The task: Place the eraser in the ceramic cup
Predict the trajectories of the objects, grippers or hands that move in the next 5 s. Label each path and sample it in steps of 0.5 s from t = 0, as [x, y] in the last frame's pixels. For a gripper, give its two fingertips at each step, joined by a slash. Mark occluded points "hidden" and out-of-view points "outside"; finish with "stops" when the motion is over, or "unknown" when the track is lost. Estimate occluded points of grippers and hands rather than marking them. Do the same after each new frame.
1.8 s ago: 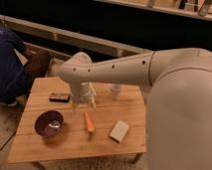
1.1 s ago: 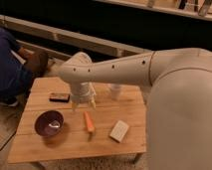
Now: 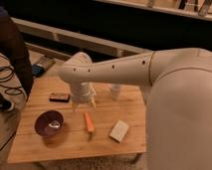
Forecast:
robot's right gripper: [75, 112]/[95, 110] [75, 112]/[95, 110] [75, 112]/[95, 110] [75, 112]/[96, 109] [71, 113]/[90, 106] [67, 115]/[82, 104] [64, 110]/[73, 98] [61, 105]/[68, 93] [60, 103]/[67, 92] stops

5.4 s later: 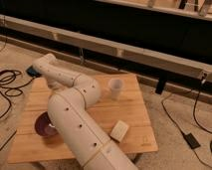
black eraser with orange label: hidden hidden [60, 98] [59, 98] [59, 98] [59, 90] [62, 82] [70, 76] [80, 73] [87, 73] [90, 73]
robot's right gripper: [57, 103]/[64, 92] [55, 104]/[62, 93] [53, 104]/[60, 92] [55, 101]/[58, 95] [56, 98]/[57, 95] [56, 88]/[57, 86] [60, 80]/[61, 78] [68, 74]/[70, 72] [79, 71]/[81, 69] [85, 71]/[87, 69] [87, 70]/[89, 69]

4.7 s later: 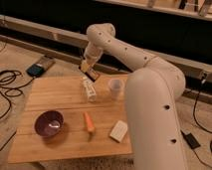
black eraser with orange label: [89, 73] [90, 73] [91, 73] [91, 73] [97, 73] [104, 73] [109, 74] [112, 77] [113, 79] stops
robot's right gripper: [88, 70]/[90, 69] [87, 70]/[89, 69] [87, 71]/[90, 69] [89, 71]/[90, 69] [97, 71]/[98, 69] [103, 71]/[104, 69] [108, 73]/[109, 72] [109, 76]/[111, 75] [110, 77]/[111, 75] [111, 77]/[112, 75] [108, 81]/[114, 73]

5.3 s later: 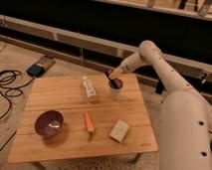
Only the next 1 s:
black eraser with orange label: [114, 79] [114, 83] [115, 87]

